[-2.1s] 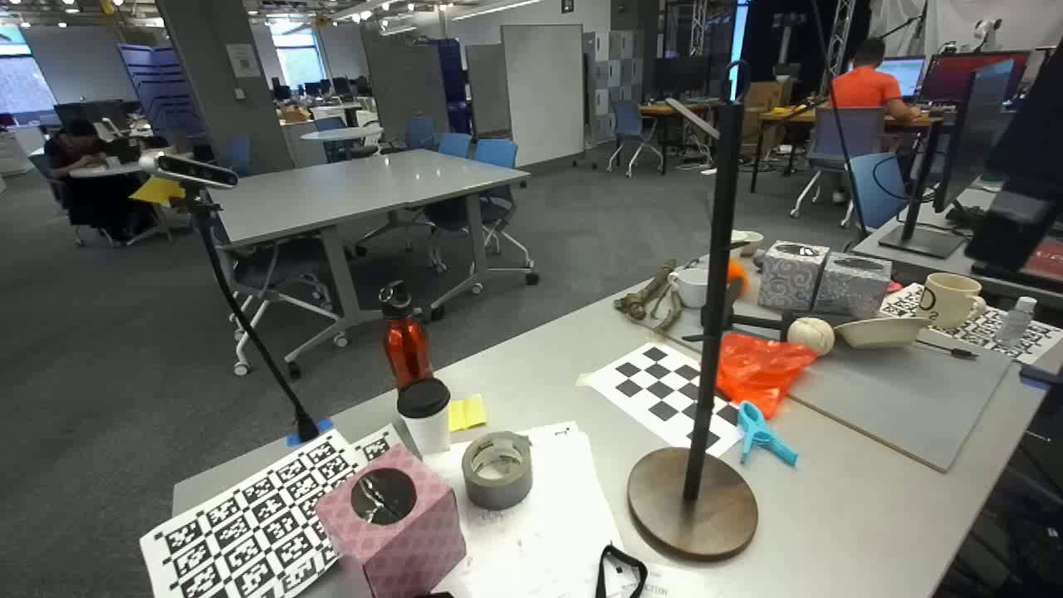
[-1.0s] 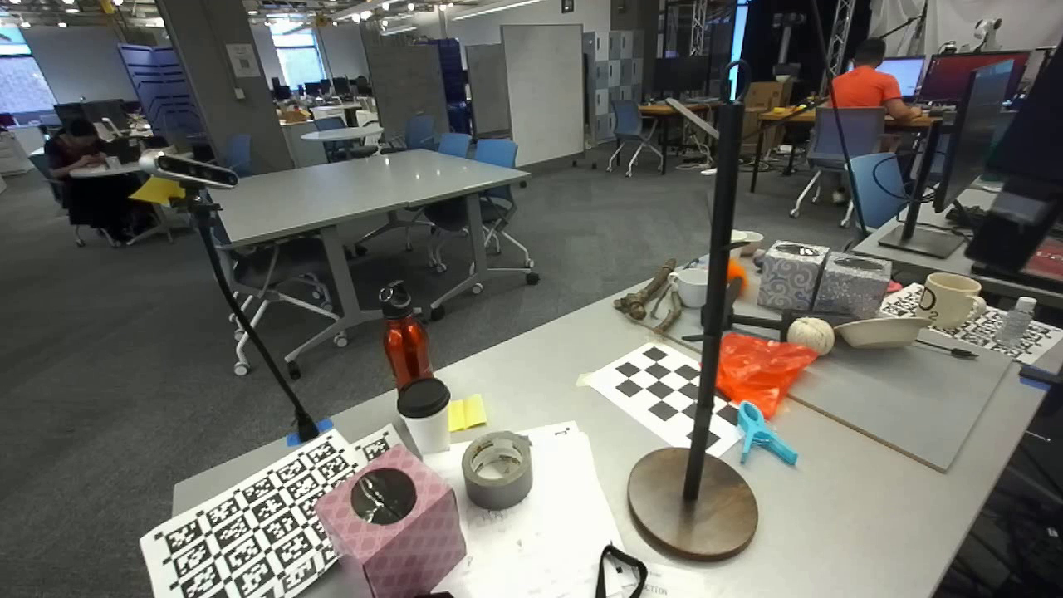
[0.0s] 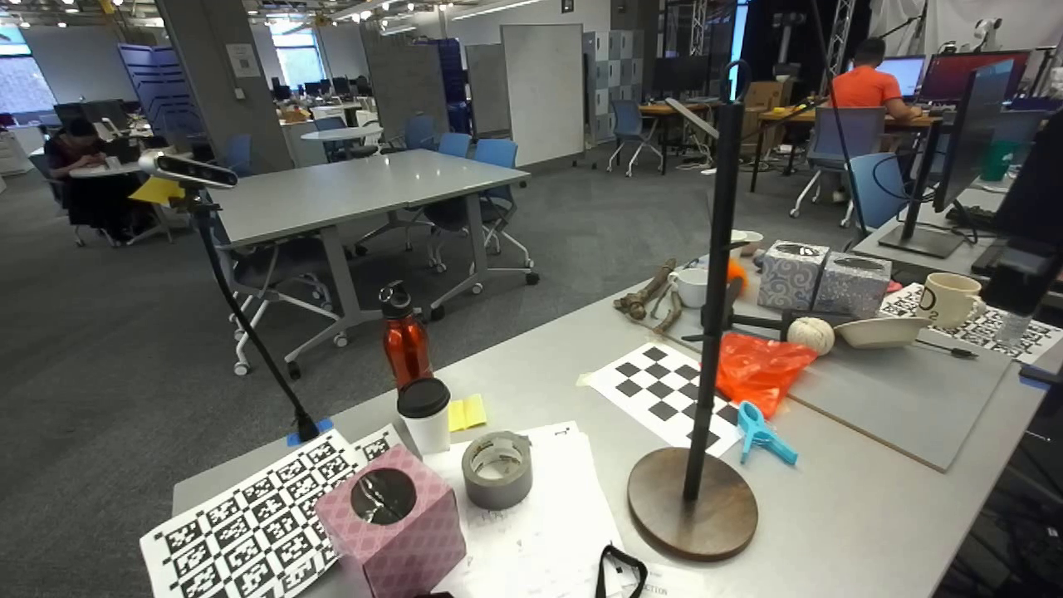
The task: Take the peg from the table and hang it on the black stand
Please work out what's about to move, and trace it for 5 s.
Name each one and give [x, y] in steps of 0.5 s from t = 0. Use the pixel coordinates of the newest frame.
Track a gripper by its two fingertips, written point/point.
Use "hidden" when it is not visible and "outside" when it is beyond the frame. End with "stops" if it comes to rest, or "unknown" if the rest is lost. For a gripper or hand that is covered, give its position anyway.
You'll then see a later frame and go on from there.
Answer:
gripper: outside/[1008, 305] outside/[1007, 329] outside/[1007, 331] outside/[988, 321] [988, 298]/[907, 311] [962, 315]/[880, 324] [959, 328]/[878, 337] [925, 359]/[851, 366] [904, 385]/[834, 389] [895, 383]/[826, 388] [900, 391]/[831, 396]

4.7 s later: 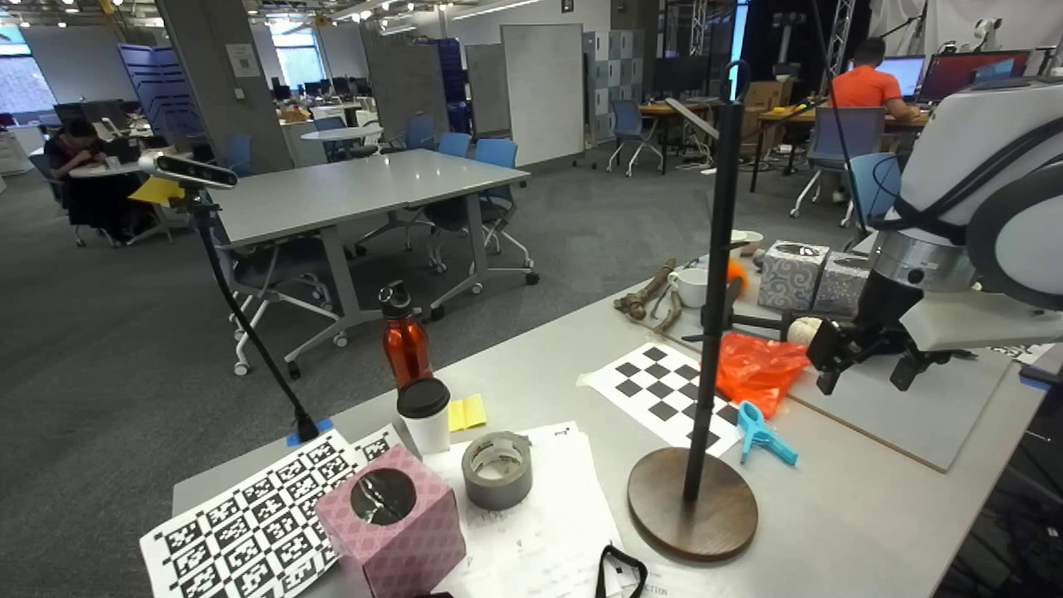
light blue plastic peg: [762, 435] [762, 435] [762, 435] [762, 435] [762, 435] [762, 435] [762, 435] [763, 434] [767, 420] [773, 389] [781, 357]
gripper: [895, 383]/[827, 388] [894, 398]/[826, 403] [850, 410]/[788, 413] [824, 415]/[764, 415] [802, 423]/[745, 422] [794, 433]/[738, 432] [783, 433]/[729, 433] [772, 434]/[737, 434] [780, 423]/[745, 423] [781, 388]/[747, 390] [790, 352]/[756, 357]

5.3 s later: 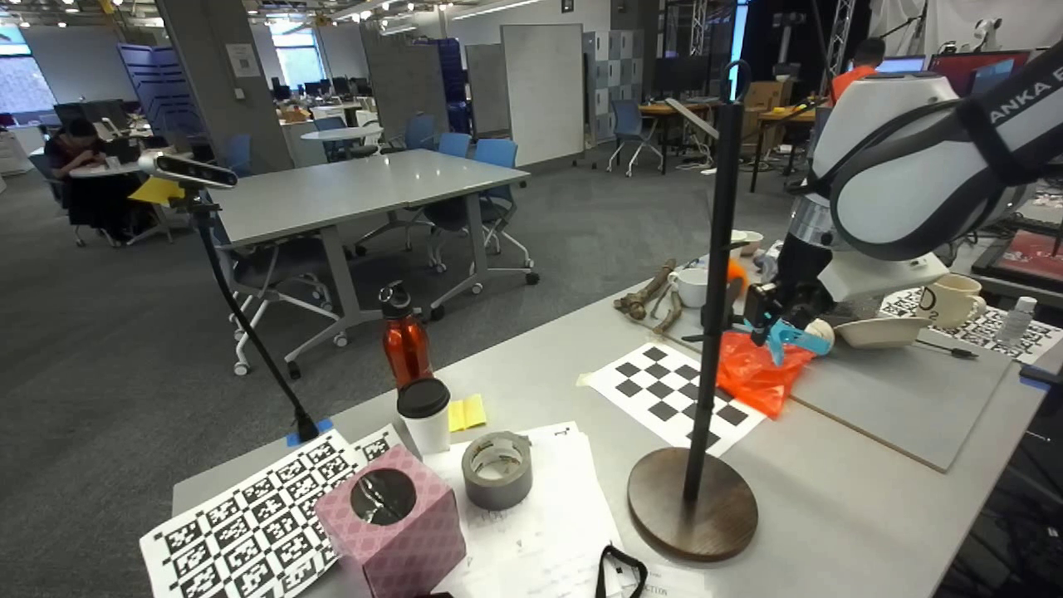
light blue plastic peg: [786, 336] [793, 311] [795, 308] [792, 297] [786, 277] [789, 266] [796, 259] [796, 266] [796, 271] [788, 273] [780, 275]
gripper: [792, 334]/[759, 341] [797, 308]/[765, 315] [799, 306]/[768, 313] [796, 298]/[764, 303] [789, 275]/[757, 276] [790, 270]/[759, 266] [796, 269]/[767, 258] [797, 279]/[771, 264] [797, 283]/[770, 269] [787, 282]/[762, 267] [774, 289]/[751, 271]

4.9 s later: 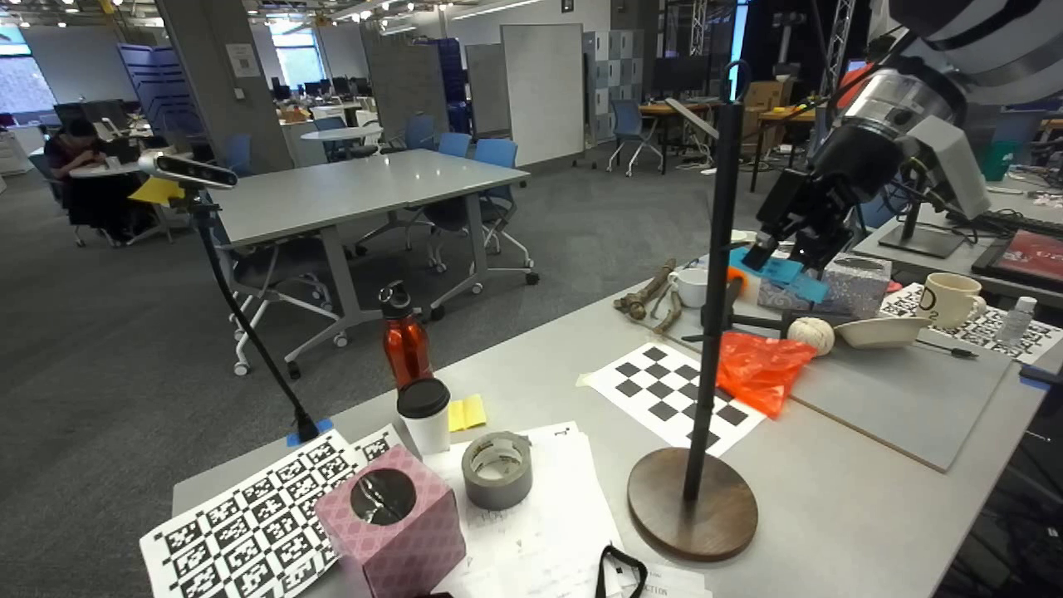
light blue plastic peg: [781, 274] [777, 279] [774, 279] [771, 280] [773, 289] [772, 293] [768, 294] [766, 294] [756, 323] [742, 351] [739, 350]
gripper: [774, 287]/[752, 269] [772, 294]/[751, 276] [765, 294]/[746, 274] [762, 292]/[743, 273] [765, 306]/[746, 287] [764, 309]/[746, 290] [759, 310]/[742, 291] [759, 311]/[741, 292] [760, 311]/[741, 290] [767, 309]/[741, 280] [768, 306]/[742, 276]

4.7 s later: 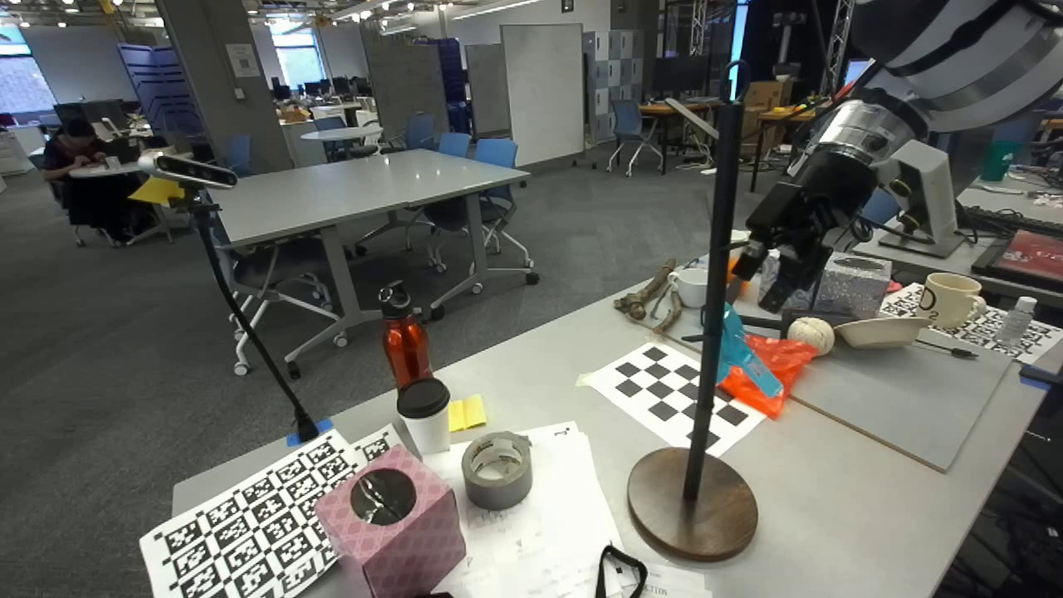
gripper: [767, 309]/[741, 279] [773, 298]/[748, 271] [790, 272]/[768, 252] [793, 237]/[774, 219] [788, 202]/[768, 186] [802, 196]/[780, 180] [814, 202]/[787, 186] [827, 204]/[797, 188] [848, 210]/[816, 194] [869, 217]/[836, 202] [871, 218]/[839, 203]

